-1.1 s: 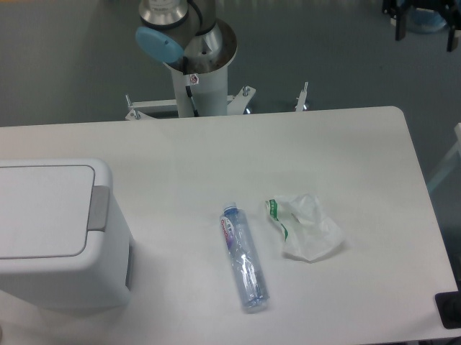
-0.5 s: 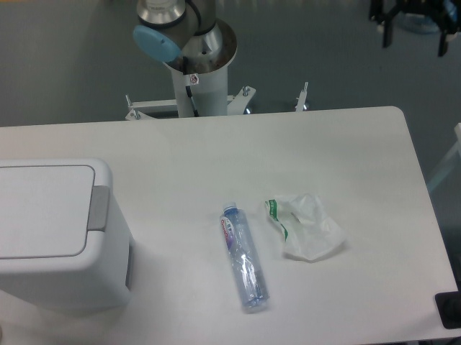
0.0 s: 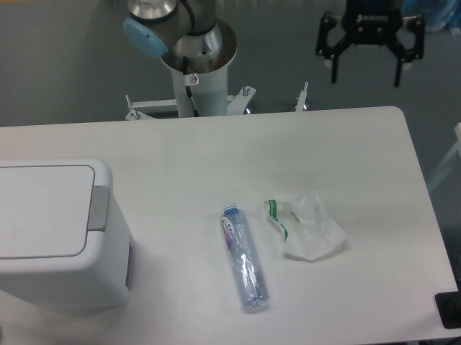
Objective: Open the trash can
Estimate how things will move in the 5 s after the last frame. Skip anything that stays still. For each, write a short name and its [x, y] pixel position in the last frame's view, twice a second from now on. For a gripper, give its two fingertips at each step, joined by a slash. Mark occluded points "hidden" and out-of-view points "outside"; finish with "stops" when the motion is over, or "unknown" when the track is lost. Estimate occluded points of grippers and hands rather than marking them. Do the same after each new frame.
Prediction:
gripper: [391, 85]/[333, 82] [338, 110]/[281, 113] [268, 141]/[212, 142] [229, 166]/[172, 165] [190, 194]/[133, 192] [167, 210]/[111, 209] [162, 211]/[106, 209] [163, 213]/[108, 211] [164, 214]/[109, 213] [172, 210]/[113, 208] unknown

